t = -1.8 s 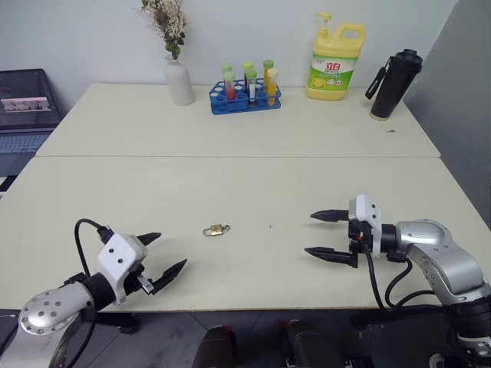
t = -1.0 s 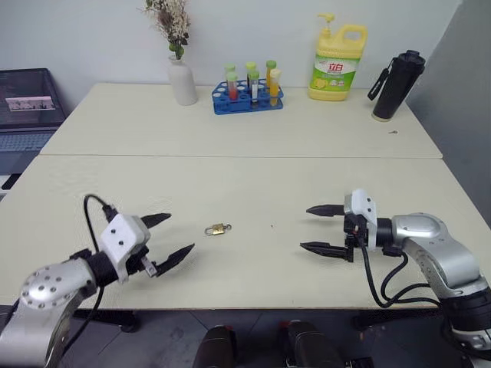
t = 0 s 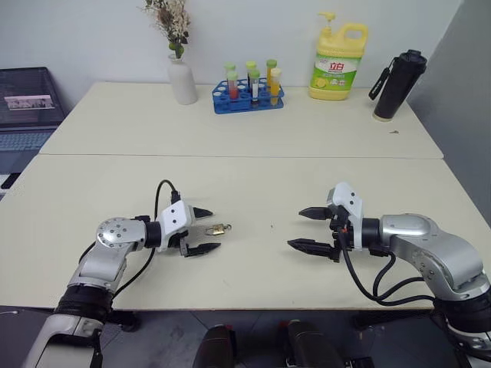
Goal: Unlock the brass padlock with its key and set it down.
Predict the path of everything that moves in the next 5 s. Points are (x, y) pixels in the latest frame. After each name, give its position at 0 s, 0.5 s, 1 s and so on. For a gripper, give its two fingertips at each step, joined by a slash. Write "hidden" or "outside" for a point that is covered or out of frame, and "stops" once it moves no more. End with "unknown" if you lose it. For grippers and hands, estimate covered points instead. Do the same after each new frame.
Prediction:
brass padlock: (215, 230) (219, 232) (240, 230) (259, 227) (261, 223) (262, 225) (263, 226) (262, 224) (261, 223) (262, 220) (263, 218)
small silver key: (226, 228) (230, 229) (254, 229) (273, 227) (275, 223) (276, 225) (276, 226) (276, 224) (274, 222) (276, 219) (277, 218)
left gripper: (213, 213)/(221, 244) (221, 225)/(223, 237) (244, 223)/(244, 236) (265, 218)/(262, 232) (266, 215)/(263, 228) (267, 217)/(264, 230) (268, 218)/(265, 231) (268, 216)/(264, 228) (267, 215)/(263, 227) (267, 212)/(264, 224) (268, 210)/(265, 223)
right gripper: (298, 212)/(287, 241) (296, 212)/(285, 242) (307, 210)/(297, 242) (307, 214)/(300, 246) (282, 211)/(272, 237) (278, 217)/(273, 233) (275, 223)/(273, 230) (273, 223)/(273, 226) (272, 219)/(271, 223) (274, 215)/(269, 227) (271, 211)/(264, 227)

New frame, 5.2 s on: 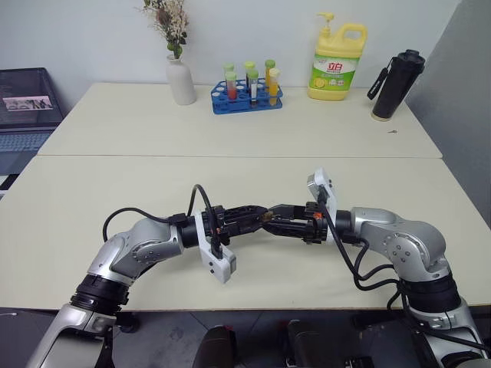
brass padlock: (263, 217) (263, 218) (265, 216) (265, 208) (264, 208) (263, 211) (263, 212) (264, 212) (266, 213) (272, 219) (271, 225)
left gripper: (269, 209)/(265, 222) (267, 213)/(264, 226) (263, 216)/(266, 249) (245, 181)/(249, 194) (250, 197)/(249, 203) (259, 206)/(253, 213) (260, 213)/(260, 218) (261, 209)/(262, 213) (259, 205)/(259, 208) (238, 200)/(241, 226) (248, 222)/(248, 258)
right gripper: (269, 209)/(262, 225) (267, 214)/(262, 223) (269, 213)/(263, 221) (270, 204)/(264, 213) (268, 204)/(263, 213) (268, 206)/(262, 216) (268, 207)/(264, 217) (269, 207)/(265, 217) (270, 209)/(266, 219) (276, 217)/(271, 226) (275, 224)/(269, 230)

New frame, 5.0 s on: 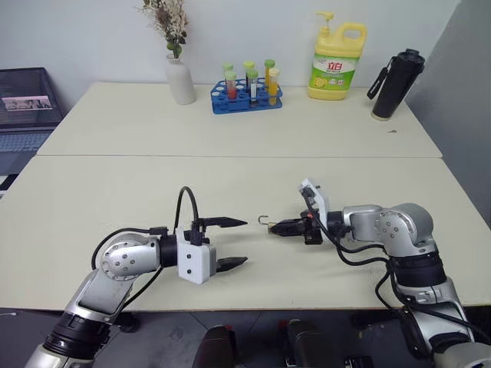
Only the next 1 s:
brass padlock: (271, 225) (281, 225) (279, 228)
left gripper: (248, 222)/(248, 258) (242, 220)/(245, 255) (222, 216)/(232, 247)
right gripper: (275, 224)/(269, 230) (280, 225)/(276, 229) (313, 212)/(308, 245)

